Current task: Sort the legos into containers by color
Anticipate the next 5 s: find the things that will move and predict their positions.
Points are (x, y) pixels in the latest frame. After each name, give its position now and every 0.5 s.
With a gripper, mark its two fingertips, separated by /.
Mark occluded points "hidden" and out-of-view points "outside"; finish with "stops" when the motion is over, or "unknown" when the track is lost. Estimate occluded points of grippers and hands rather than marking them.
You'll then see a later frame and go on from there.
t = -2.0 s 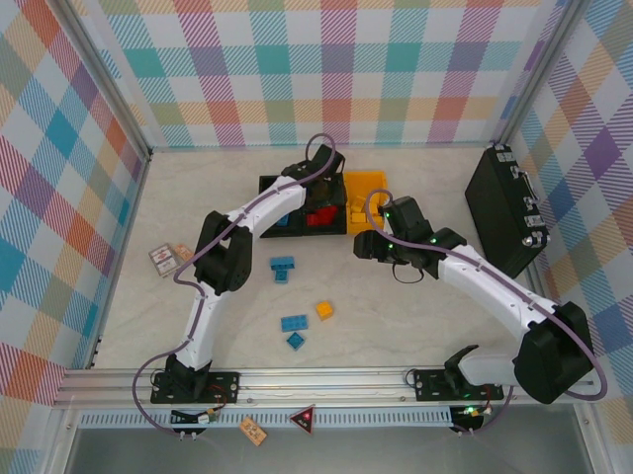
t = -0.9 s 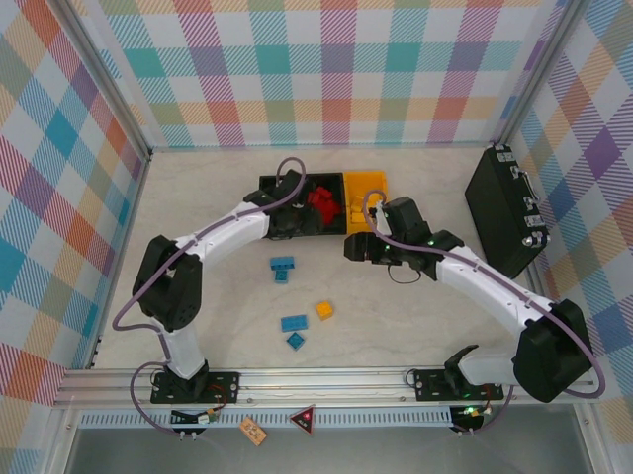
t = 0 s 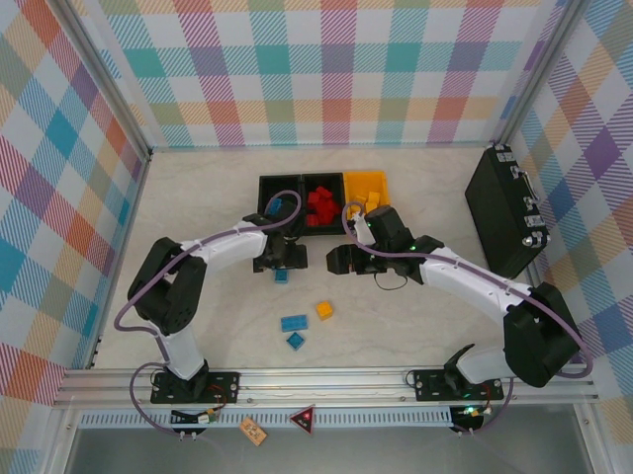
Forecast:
long blue lego brick: (282, 263) hidden hidden hidden (275, 206) hidden hidden hidden hidden hidden (276, 196)
robot's left gripper: (268, 266)/(297, 264) (270, 268)/(294, 267) (271, 263)/(291, 263) (270, 237)/(290, 235) (270, 203)/(290, 198) (269, 193)/(288, 188) (270, 195)/(290, 189) (270, 195)/(291, 188) (269, 199)/(290, 193) (272, 235)/(292, 232) (270, 265)/(292, 264)

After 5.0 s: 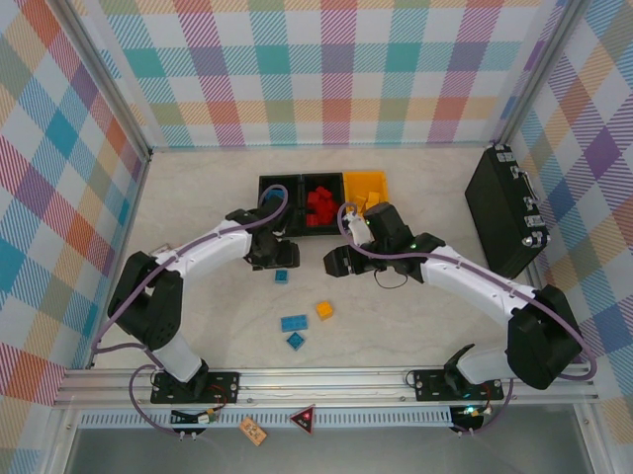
small blue lego brick: (281, 276) (281, 276) (281, 272) hidden hidden hidden hidden (294, 195) stops
robot's left gripper: (270, 265)/(292, 263) (275, 279)/(292, 278) (277, 273)/(288, 273) (278, 230)/(289, 230) (276, 211)/(286, 209) (277, 196)/(288, 193) (277, 197)/(292, 193) (276, 202)/(292, 197) (275, 204)/(291, 198) (272, 229)/(290, 225) (259, 271)/(277, 266)
robot's right gripper: (324, 266)/(341, 261) (325, 270)/(342, 265) (324, 272)/(340, 267) (322, 263)/(339, 260) (324, 261)/(341, 259) (325, 259)/(343, 257) (326, 258)/(344, 257) (325, 257)/(344, 256) (325, 257)/(344, 256) (329, 265)/(347, 263) (316, 301)/(334, 294)

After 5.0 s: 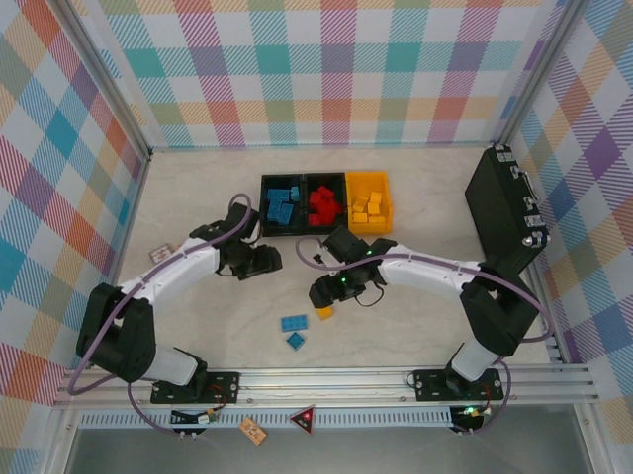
small yellow lego brick: (324, 310) (324, 310) (331, 292) (343, 259) (351, 231) (358, 203) (363, 187) stops
robot's left gripper: (259, 272)/(277, 267) (260, 293)/(277, 287) (270, 294)/(286, 288) (295, 265)/(311, 259) (312, 240)/(327, 234) (312, 239)/(327, 233) (308, 242)/(323, 236) (305, 245)/(320, 238) (291, 256)/(309, 251) (280, 290)/(306, 286) (280, 314)/(311, 311)
robot's right gripper: (316, 302)/(334, 295) (315, 313)/(331, 306) (321, 304)/(329, 300) (343, 247)/(351, 247) (360, 207)/(369, 208) (359, 186)/(368, 187) (357, 180)/(368, 182) (356, 184)/(371, 187) (360, 192)/(376, 194) (356, 245)/(373, 245) (352, 290)/(368, 289)

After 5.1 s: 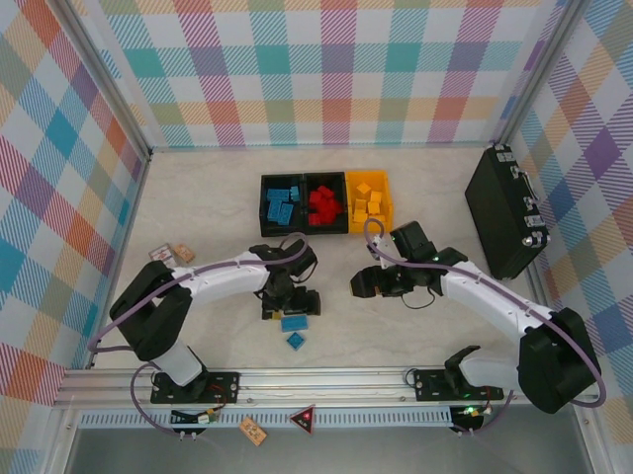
long blue lego brick: (294, 323) (292, 323) (293, 297) (286, 252) (280, 217) (284, 199) (286, 204) (285, 210) (285, 210) hidden (285, 210)
robot's left gripper: (281, 317)/(312, 315) (282, 324)/(303, 323) (282, 297)/(303, 295) (275, 254)/(295, 250) (269, 216)/(289, 211) (267, 199)/(286, 193) (268, 198)/(290, 191) (269, 200)/(291, 193) (276, 214)/(297, 208) (289, 267)/(310, 269) (291, 306)/(312, 312)
robot's right gripper: (352, 291)/(368, 290) (350, 289)/(366, 289) (349, 287)/(365, 287) (341, 267)/(356, 267) (336, 252)/(352, 255) (335, 253)/(352, 256) (335, 252)/(351, 254) (333, 249)/(349, 251) (335, 254)/(352, 255) (341, 271)/(358, 271) (349, 294)/(365, 294)

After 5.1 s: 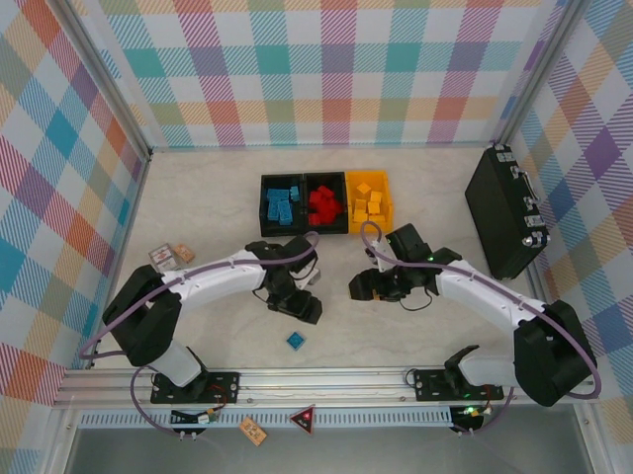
small blue lego brick: (295, 341) hidden hidden hidden hidden hidden hidden hidden (296, 217) stops
robot's left gripper: (291, 313)/(313, 321) (286, 337)/(306, 349) (288, 341)/(297, 346) (282, 287)/(292, 289) (283, 236)/(293, 236) (283, 212)/(292, 210) (281, 200)/(296, 197) (273, 201)/(295, 196) (245, 203)/(278, 195) (200, 210)/(235, 198) (184, 230)/(219, 221)
robot's right gripper: (350, 296)/(366, 297) (350, 299)/(366, 300) (350, 297)/(366, 298) (346, 289)/(362, 290) (337, 266)/(353, 269) (335, 254)/(352, 257) (336, 253)/(353, 256) (338, 244)/(358, 246) (356, 227)/(386, 231) (386, 210)/(420, 214) (414, 212)/(449, 212)

